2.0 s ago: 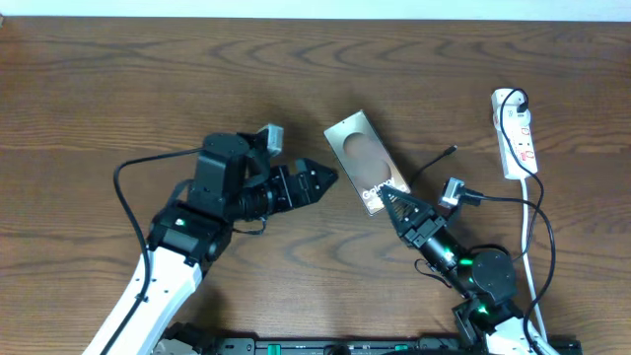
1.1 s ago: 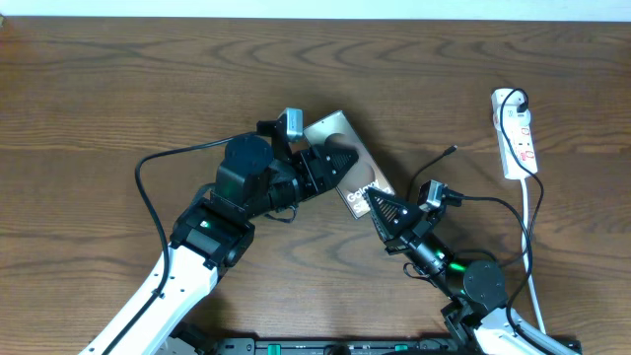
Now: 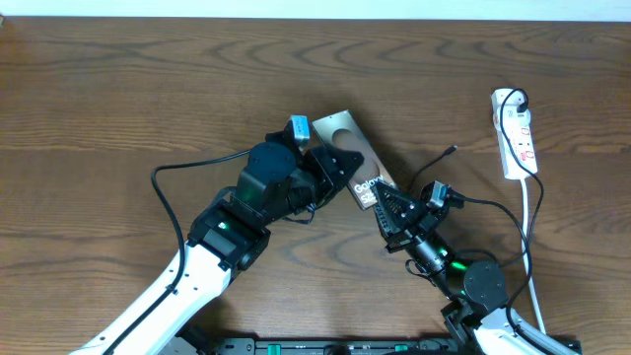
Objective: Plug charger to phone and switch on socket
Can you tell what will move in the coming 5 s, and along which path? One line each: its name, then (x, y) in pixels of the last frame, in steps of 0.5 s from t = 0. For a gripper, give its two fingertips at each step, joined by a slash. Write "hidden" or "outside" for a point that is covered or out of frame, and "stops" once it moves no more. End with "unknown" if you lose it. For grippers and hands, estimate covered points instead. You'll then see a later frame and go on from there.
Galaxy smartphone: (354, 159) (317, 143) (286, 154) (269, 163) (272, 166) (272, 167) (272, 167) (276, 157) (282, 140) (289, 124) (278, 120)
robot's left gripper: (359, 158)/(360, 156) (312, 144)/(313, 143) (263, 156)/(264, 154) (274, 162)/(275, 161) (276, 166)/(277, 165) (276, 166)/(277, 165) (275, 165)/(276, 164) (275, 165)/(276, 164) (294, 124)/(294, 124) (302, 123)/(303, 123) (268, 119)/(268, 119)
robot's right gripper: (375, 185)/(372, 188) (368, 191)/(360, 198) (348, 182)/(378, 186) (411, 130)/(452, 148) (401, 143)/(427, 156) (417, 155)/(439, 174) (440, 148)/(449, 160) (429, 145)/(429, 145) (392, 150)/(392, 150) (377, 208)/(389, 200) (350, 180)/(373, 177)

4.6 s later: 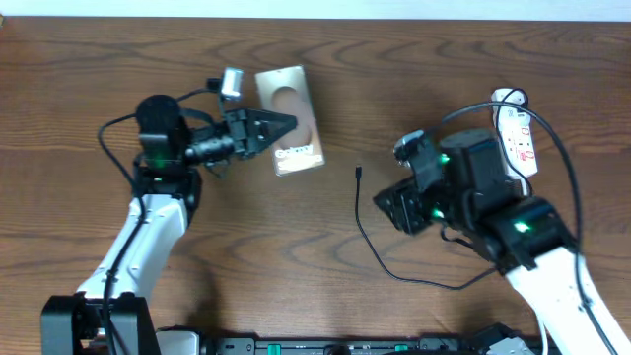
Galaxy smartphone: (290, 120) (275, 120) (263, 121) (266, 122) (277, 122) (298, 116) (295, 102) (301, 102) (317, 111) stops
black charger cable: (488, 272) (488, 272) (488, 272) (484, 271) (467, 265) (468, 262) (482, 260) (472, 253) (467, 250) stops
robot's left gripper: (292, 120)/(292, 120) (268, 120)/(268, 120) (269, 121)/(269, 121) (269, 123)/(269, 123) (285, 126)/(286, 125) (302, 115)/(303, 114) (300, 99)/(300, 99) (310, 103)/(311, 103) (323, 114)/(323, 114) stops
robot's right gripper: (376, 197)/(398, 187) (350, 184)/(372, 182) (346, 181)/(360, 182) (351, 200)/(351, 200) (324, 217)/(324, 217) (329, 200)/(329, 200) (356, 207)/(356, 207) (342, 202)/(342, 202) (339, 192)/(339, 192) (339, 191)/(339, 191) (335, 187)/(335, 187)

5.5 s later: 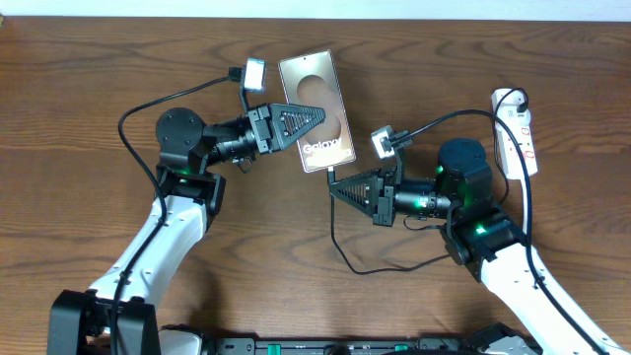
Galaxy smartphone: (317, 111) (317, 118) (314, 114) (250, 99) (237, 104) (237, 106) (243, 108) (269, 109) (292, 109) (301, 109) (301, 109)
black charger cable: (461, 246) (464, 249) (464, 255) (460, 260) (460, 261) (463, 265) (465, 270) (462, 276) (457, 268) (454, 259) (452, 255)
robot's left gripper: (322, 113)/(322, 113) (322, 121)/(322, 120) (320, 115)/(321, 114) (255, 94)/(255, 94) (242, 106)/(243, 106) (243, 107)/(243, 106) (244, 109)/(244, 109) (269, 110)/(269, 110) (303, 112)/(304, 112) stops
robot's right gripper: (332, 188)/(332, 188) (331, 188)/(331, 188) (333, 197)/(333, 197) (331, 203)/(354, 196) (313, 167)/(338, 167) (313, 172)/(316, 172) (322, 197)/(322, 197) (332, 220)/(332, 220) (327, 217)/(327, 217) (322, 203)/(322, 203) (323, 195)/(323, 195)

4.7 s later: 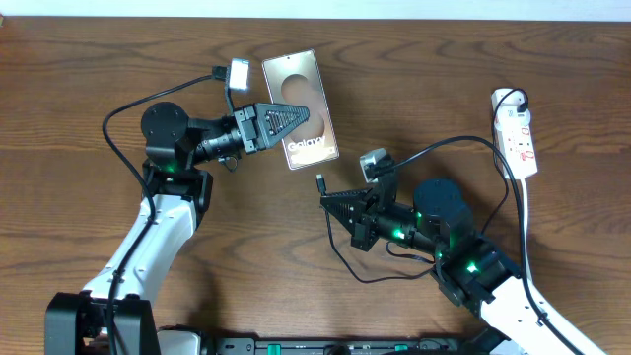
robot's left gripper: (306, 111)/(306, 111) (306, 111)/(306, 111) (314, 114)/(314, 114) stops

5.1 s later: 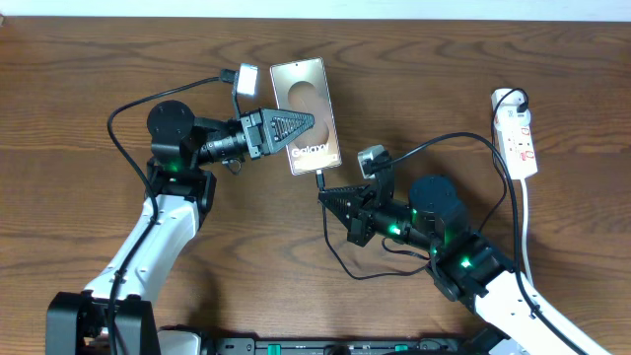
Galaxy smartphone: (306, 116) (305, 115) (305, 114) (304, 114) (304, 114) (306, 116) (304, 113) (303, 111) (303, 109) (305, 107) (307, 102)
robot's left gripper: (312, 118)/(312, 118) (311, 117)/(312, 117) (311, 116)/(311, 116) (311, 117)/(311, 117) (311, 118)/(311, 119) (312, 118)/(313, 119) (311, 115)/(311, 115) (307, 111)/(308, 111) (312, 113)/(312, 113) (313, 110)/(314, 110) (314, 106)/(314, 106)
robot's right gripper: (321, 195)/(321, 195) (320, 193)/(320, 193) (320, 192)/(320, 192) (319, 186)/(319, 186) (319, 189)/(322, 187) (319, 196)/(325, 190) (319, 211)/(334, 196) (314, 205)/(328, 195) (320, 184)/(320, 184) (320, 178)/(320, 178) (319, 171)/(319, 171)

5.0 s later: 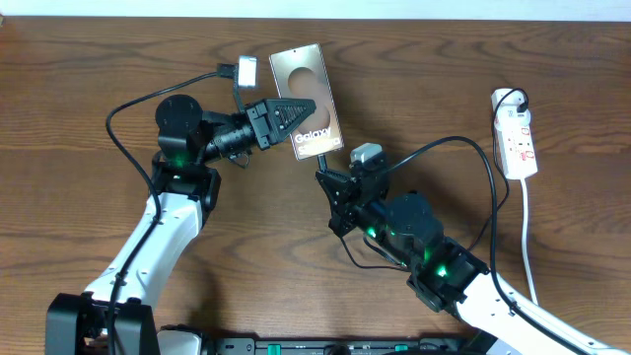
Galaxy smartphone: (307, 102) (315, 124) (323, 147) (322, 167) (317, 175) (318, 180) stops
black charger cable: (447, 258) (451, 270) (456, 282) (456, 287) (455, 289) stops
robot's left gripper: (314, 106)/(314, 106) (323, 120)/(323, 120) (329, 149)/(330, 149) (325, 171)/(327, 170) (319, 176)/(321, 176) (321, 186)/(323, 185) (321, 189)/(327, 187) (321, 188)/(332, 184) (318, 189)/(332, 182) (316, 188)/(334, 180) (314, 185)/(336, 177)
robot's right gripper: (319, 171)/(319, 171) (309, 189)/(334, 173) (363, 229)/(400, 207) (383, 240)/(423, 218) (384, 244)/(425, 223) (388, 255)/(433, 235) (393, 264)/(440, 245) (398, 271)/(445, 255) stops

